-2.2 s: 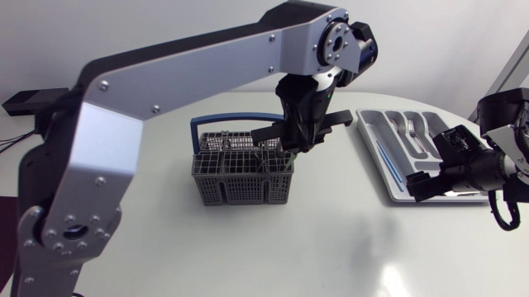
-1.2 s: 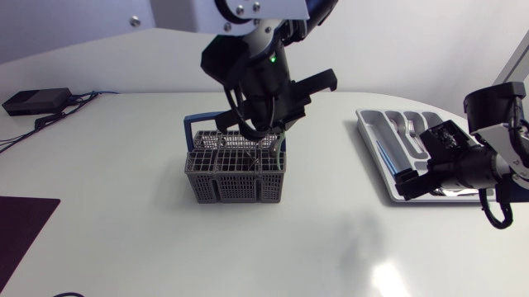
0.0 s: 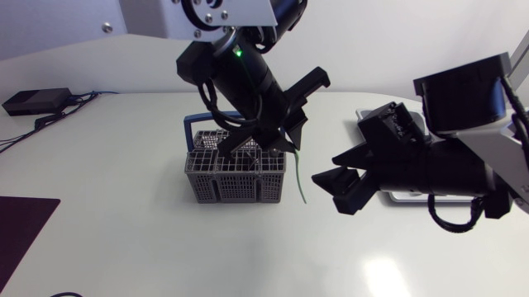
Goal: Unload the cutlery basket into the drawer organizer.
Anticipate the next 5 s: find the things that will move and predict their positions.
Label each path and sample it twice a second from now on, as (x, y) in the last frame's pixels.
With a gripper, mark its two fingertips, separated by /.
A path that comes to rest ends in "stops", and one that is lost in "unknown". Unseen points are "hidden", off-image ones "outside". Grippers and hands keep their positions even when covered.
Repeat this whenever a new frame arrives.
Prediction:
light green spoon: (298, 172) (305, 175) (306, 173) (308, 171) (331, 175) (390, 168) (427, 171) (454, 174) (461, 181) (459, 187) (457, 189)
robot's left gripper: (295, 156)/(297, 155) (300, 156)/(301, 155) (299, 155)/(300, 154) (293, 160)/(308, 147) (262, 137)/(293, 104) (242, 140)/(279, 111) (228, 152)/(269, 133) (216, 162)/(258, 148) (201, 167)/(245, 158) (190, 174)/(235, 170) (184, 178)/(227, 179)
robot's right gripper: (311, 182)/(333, 163) (297, 179)/(314, 164) (296, 172)/(300, 169) (297, 172)/(297, 172) (323, 177)/(323, 177) (380, 169)/(380, 169) (418, 173)/(418, 173) (443, 177)/(443, 177) (451, 183)/(451, 183) (456, 197)/(461, 180) (427, 190)/(437, 168)

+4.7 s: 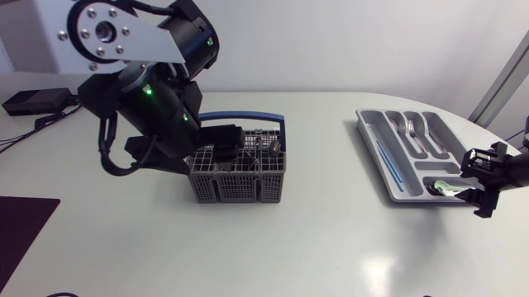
robot's left gripper: (185, 177)/(230, 176) (185, 181)/(227, 183) (180, 184)/(221, 187) (177, 182)/(217, 184) (174, 181)/(214, 184) (171, 178)/(212, 180) (167, 179)/(207, 181) (164, 180)/(202, 183) (163, 180)/(200, 184) (164, 178)/(201, 183) (163, 184)/(199, 189)
robot's right gripper: (453, 200)/(459, 179) (401, 180)/(411, 156) (336, 181)/(349, 157) (305, 187)/(328, 165) (298, 191)/(326, 169) (296, 167)/(328, 148) (289, 154)/(323, 138) (261, 166)/(302, 173) (247, 150)/(287, 169) (241, 143)/(279, 161) (237, 148)/(271, 166)

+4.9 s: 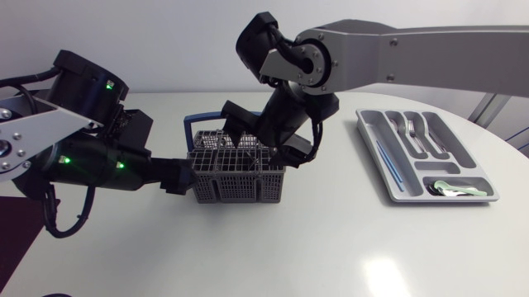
small metal spoon: (257, 155) (257, 155) hidden hidden hidden hidden (262, 156) (262, 149) (275, 144) (309, 148) (360, 159)
robot's left gripper: (163, 183)/(199, 188) (162, 184)/(199, 189) (163, 184)/(199, 189) (163, 185)/(199, 190) (163, 187)/(199, 192) (163, 189)/(199, 195) (163, 190)/(199, 196) (164, 190)/(199, 195) (164, 190)/(200, 196) (167, 191)/(202, 197) (168, 192)/(204, 198)
robot's right gripper: (236, 146)/(272, 165) (238, 154)/(264, 168) (242, 153)/(261, 163) (247, 157)/(259, 164) (256, 161)/(258, 162) (254, 161)/(254, 161) (254, 150)/(254, 150) (253, 141)/(253, 141) (264, 118)/(264, 118) (303, 130)/(303, 130) (391, 157)/(391, 157)

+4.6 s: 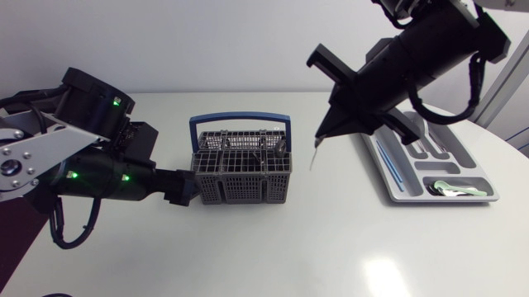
small metal spoon: (316, 149) (371, 161) (427, 173) (470, 183) (463, 186) (457, 190) stops
robot's left gripper: (167, 191)/(202, 197) (168, 192)/(204, 198) (172, 194)/(207, 201) (175, 191)/(211, 196) (191, 188)/(230, 180) (202, 183)/(242, 167) (214, 173)/(252, 155) (217, 174)/(251, 146) (224, 170)/(255, 141) (233, 170)/(262, 145) (238, 166)/(260, 149)
robot's right gripper: (318, 139)/(318, 139) (412, 163)/(412, 163) (466, 166)/(466, 166) (468, 182)/(468, 182) (449, 196)/(474, 195) (443, 190)/(484, 189) (423, 179)/(465, 181) (387, 181)/(427, 182) (353, 184)/(392, 183) (340, 186)/(379, 184) (335, 189)/(374, 187)

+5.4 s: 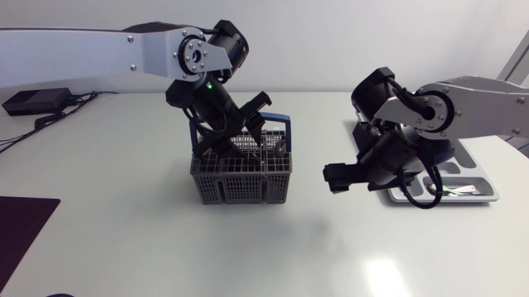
small metal spoon: (257, 163) (257, 163) (257, 163) (257, 163) (257, 163) (257, 163) (257, 161) (258, 158) (255, 146) (253, 138) (268, 165)
robot's left gripper: (245, 161)/(259, 149) (247, 163)/(258, 155) (250, 163)/(258, 158) (252, 162)/(256, 159) (255, 160)/(256, 159) (257, 160)/(257, 160) (257, 153)/(258, 153) (259, 151)/(259, 151) (252, 133)/(253, 132) (251, 128)/(252, 127) (271, 158)/(272, 158)
robot's right gripper: (332, 193)/(370, 191) (331, 195)/(369, 192) (331, 196)/(369, 193) (331, 197)/(369, 195) (332, 198)/(369, 196) (332, 198)/(369, 196) (330, 199)/(368, 196) (330, 199)/(368, 196) (328, 199)/(367, 195) (326, 191)/(364, 186) (306, 207)/(335, 183)

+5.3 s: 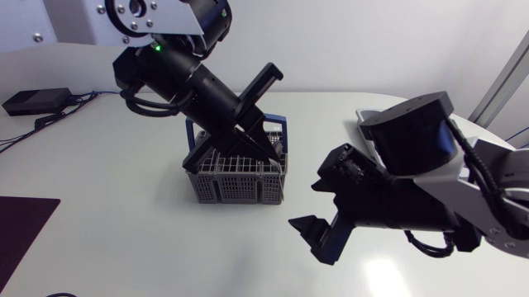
small metal spoon: (279, 176) (286, 179) (288, 179) (287, 177) (285, 176) (290, 178) (311, 186) (357, 187) (397, 190) (426, 186) (447, 183)
robot's left gripper: (278, 169)/(278, 169) (285, 173)/(285, 172) (282, 167)/(282, 167) (280, 166)/(280, 165) (281, 166)/(281, 165) (272, 174)/(289, 154) (245, 173)/(276, 140) (238, 156)/(274, 129) (244, 151)/(284, 133) (245, 154)/(286, 141) (243, 154)/(284, 141)
robot's right gripper: (288, 226)/(314, 189) (273, 197)/(300, 166) (276, 187)/(290, 171) (279, 185)/(284, 178) (276, 181)/(277, 180) (278, 181)/(278, 181) (302, 193)/(302, 193) (346, 194)/(346, 194) (386, 198)/(386, 198) (422, 195)/(422, 195) (448, 183)/(448, 183)

